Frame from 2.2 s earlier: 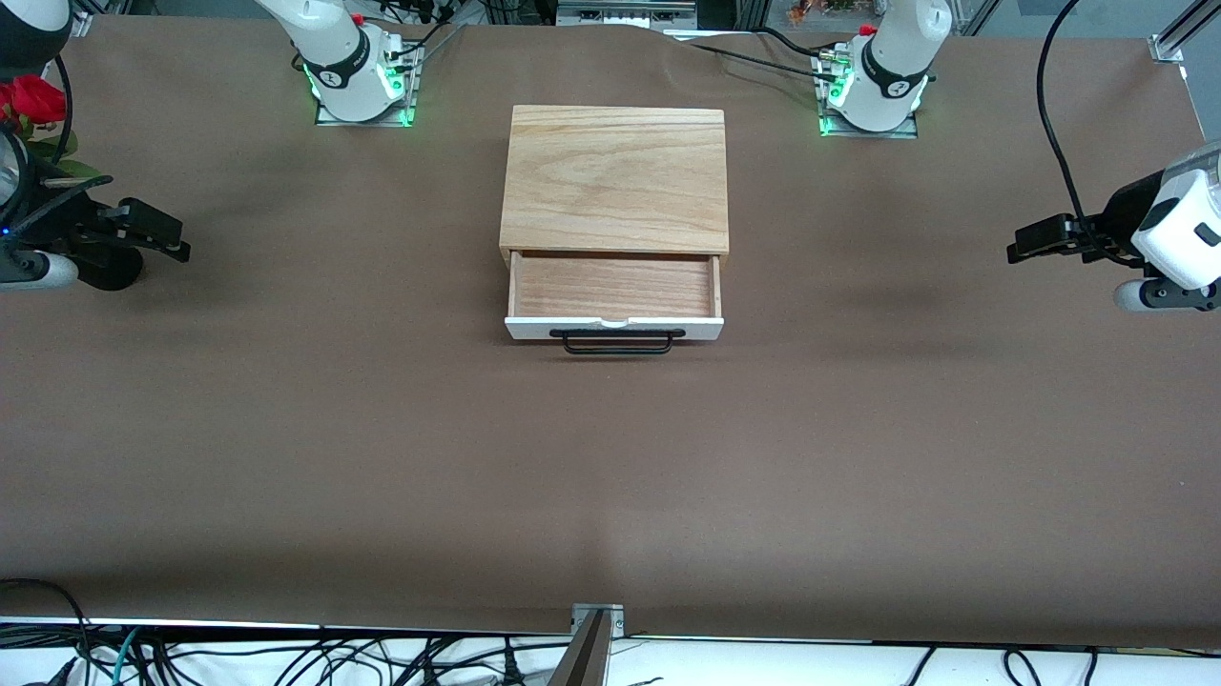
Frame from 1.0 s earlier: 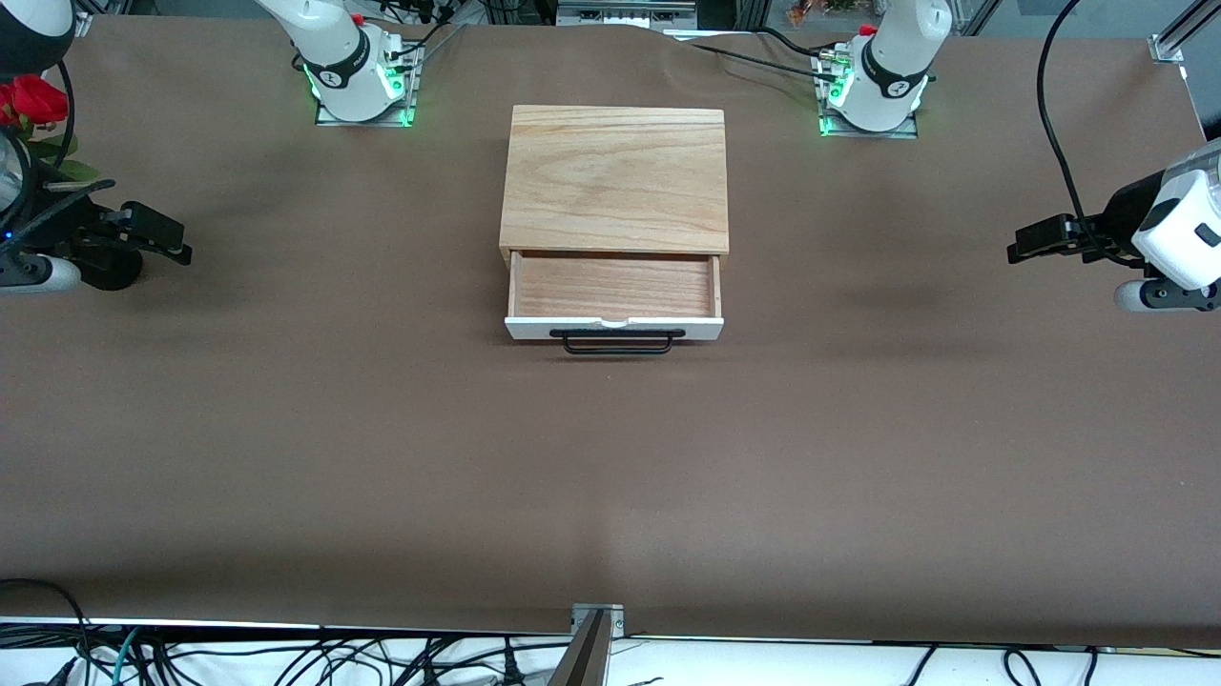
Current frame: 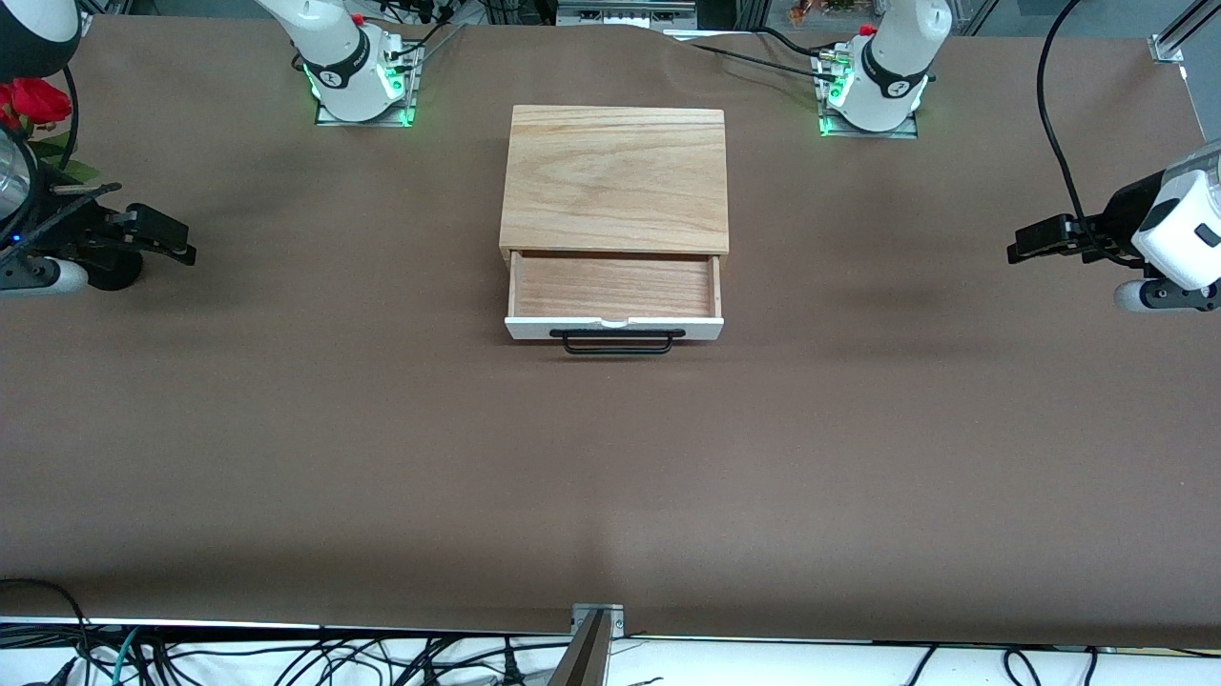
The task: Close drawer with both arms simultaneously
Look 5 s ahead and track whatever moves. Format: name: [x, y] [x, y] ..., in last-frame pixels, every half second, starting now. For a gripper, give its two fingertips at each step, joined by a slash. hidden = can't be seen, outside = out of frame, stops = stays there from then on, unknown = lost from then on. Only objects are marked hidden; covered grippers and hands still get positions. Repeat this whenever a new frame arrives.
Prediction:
white drawer with black handle: [614, 301] [614, 301] [614, 301] [614, 301] [614, 301] [614, 301] [614, 301] [615, 300] [616, 296] [616, 285] [616, 271]
robot's left gripper: [1011, 256]/[1080, 254] [1010, 256]/[1079, 255] [1010, 257]/[1079, 255] [960, 278]/[1029, 281] [821, 358]/[880, 368] [718, 372]/[771, 384] [679, 350]/[730, 365] [664, 329]/[714, 346] [664, 324]/[714, 340] [653, 302]/[701, 320] [649, 280]/[697, 300]
robot's right gripper: [118, 263]/[190, 259] [120, 263]/[192, 259] [125, 265]/[196, 260] [232, 299]/[289, 289] [391, 337]/[441, 327] [508, 330]/[555, 327] [510, 335]/[555, 335] [513, 338]/[558, 338] [516, 332]/[561, 332] [517, 314]/[562, 313] [518, 295]/[563, 293]

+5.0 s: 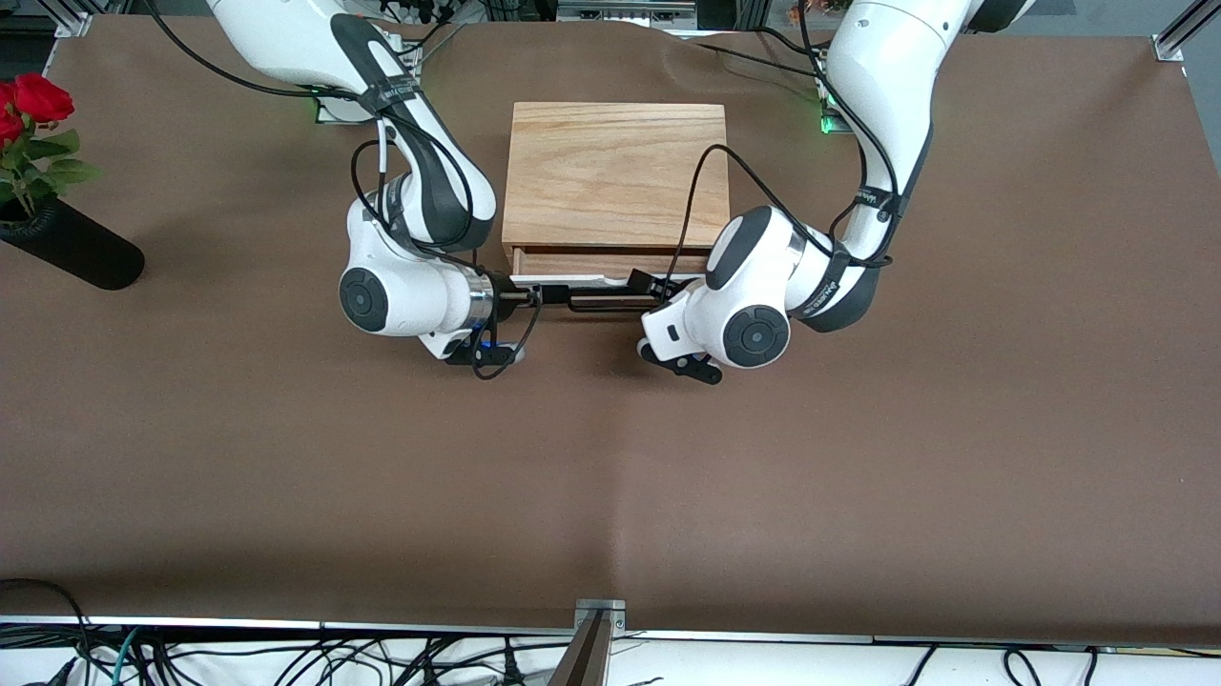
robot's left gripper: [649, 282]/[697, 302] [647, 260]/[695, 281] [648, 244]/[695, 267] [641, 262]/[690, 286] [735, 340]/[791, 355] [872, 380]/[940, 385] [1015, 352]/[1089, 348] [1087, 288]/[1157, 281] [1030, 256]/[1101, 250] [1023, 251]/[1094, 250] [1044, 253]/[1114, 250]
robot's right gripper: [518, 296]/[563, 294] [520, 277]/[565, 273] [525, 268]/[570, 264] [481, 322]/[528, 320] [344, 359]/[401, 358] [207, 319]/[275, 320] [169, 270]/[239, 271] stops

